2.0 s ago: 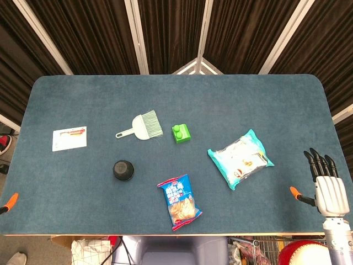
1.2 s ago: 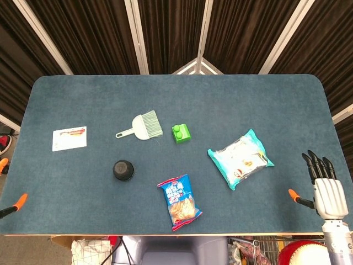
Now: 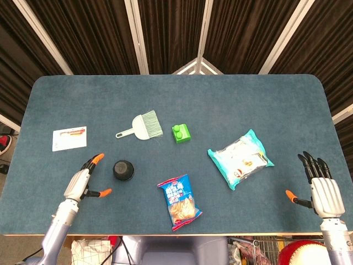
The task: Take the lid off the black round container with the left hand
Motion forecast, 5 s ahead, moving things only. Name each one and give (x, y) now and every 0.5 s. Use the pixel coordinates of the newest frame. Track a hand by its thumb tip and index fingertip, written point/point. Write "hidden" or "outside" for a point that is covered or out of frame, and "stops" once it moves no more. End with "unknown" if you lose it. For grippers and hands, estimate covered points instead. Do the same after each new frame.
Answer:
black dome-shaped lid: (123, 169) (123, 169) (123, 169) (124, 170) (124, 171) (124, 169) (122, 164) (116, 156) (105, 148) (121, 150) (114, 150)
black round container base with dice: (124, 171) (124, 171) (124, 171) (125, 172) (125, 172) (125, 171) (124, 166) (118, 157) (109, 149) (124, 151) (116, 151)
left robot hand: (111, 190)/(104, 154) (122, 187)/(116, 153) (126, 186)/(121, 153) (127, 182)/(122, 152) (127, 185)/(121, 152) (125, 181)/(120, 151) (125, 176)/(119, 145) (119, 169)/(112, 135) (109, 162)/(101, 125) (124, 164)/(117, 128) (116, 164)/(110, 128)
right robot hand: (286, 190)/(298, 154) (286, 190)/(298, 153) (286, 190)/(298, 154) (285, 191)/(297, 155) (281, 191)/(292, 155) stops

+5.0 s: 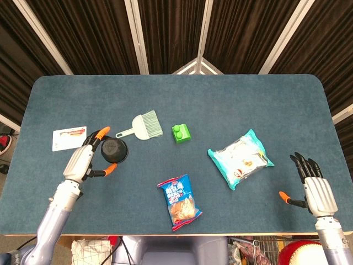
black dome-shaped lid: (114, 150) (125, 149) (116, 154) (119, 155) (120, 155) (119, 155) (119, 155) (119, 155) (119, 153) (121, 149) (135, 149)
black round container base with dice: (116, 151) (127, 151) (119, 155) (121, 157) (121, 156) (120, 157) stops
left robot hand: (116, 164)/(110, 128) (128, 163)/(121, 127) (119, 167)/(114, 133) (121, 167)/(117, 137) (122, 167)/(118, 139) (122, 171)/(119, 141) (122, 167)/(115, 136) (121, 163)/(116, 133) (121, 158)/(115, 130) (123, 154)/(118, 126) (137, 155)/(134, 126)
right robot hand: (280, 192)/(290, 155) (279, 192)/(290, 156) (279, 193)/(289, 156) (278, 192)/(287, 156) (277, 193)/(286, 157) stops

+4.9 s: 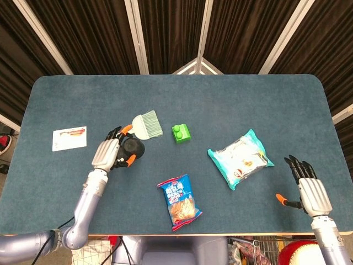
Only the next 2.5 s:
black dome-shaped lid: (133, 148) (143, 153) (144, 154) stops
left robot hand: (135, 155)/(132, 125) (145, 158)/(143, 131) (147, 166)/(146, 134) (123, 169)/(115, 134) (55, 181)/(40, 145) (10, 199)/(0, 165)
right robot hand: (276, 194)/(285, 158) (276, 195)/(284, 158) (275, 195)/(283, 158) (277, 194)/(285, 157) (283, 189)/(292, 153) (288, 185)/(297, 150)

